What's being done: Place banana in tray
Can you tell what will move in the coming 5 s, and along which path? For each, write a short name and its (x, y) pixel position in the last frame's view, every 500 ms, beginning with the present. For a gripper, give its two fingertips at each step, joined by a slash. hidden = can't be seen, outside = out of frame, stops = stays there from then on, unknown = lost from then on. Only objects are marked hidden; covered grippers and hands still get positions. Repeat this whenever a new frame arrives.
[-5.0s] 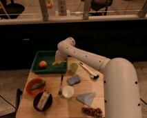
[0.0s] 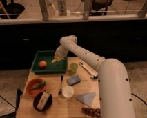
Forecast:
pale yellow banana: (56, 60) (56, 60) (57, 59) (57, 59) (57, 59) (58, 58) (58, 58) stops
robot's right gripper: (57, 60)/(56, 60) (58, 60)/(56, 59) (58, 60)/(57, 58) (58, 60)/(57, 58) (58, 59)/(57, 58) (59, 59)/(58, 58) (59, 59)/(58, 57) (60, 58)/(58, 57) (60, 58)/(59, 57) (62, 60)/(57, 55) (64, 62)/(55, 52)

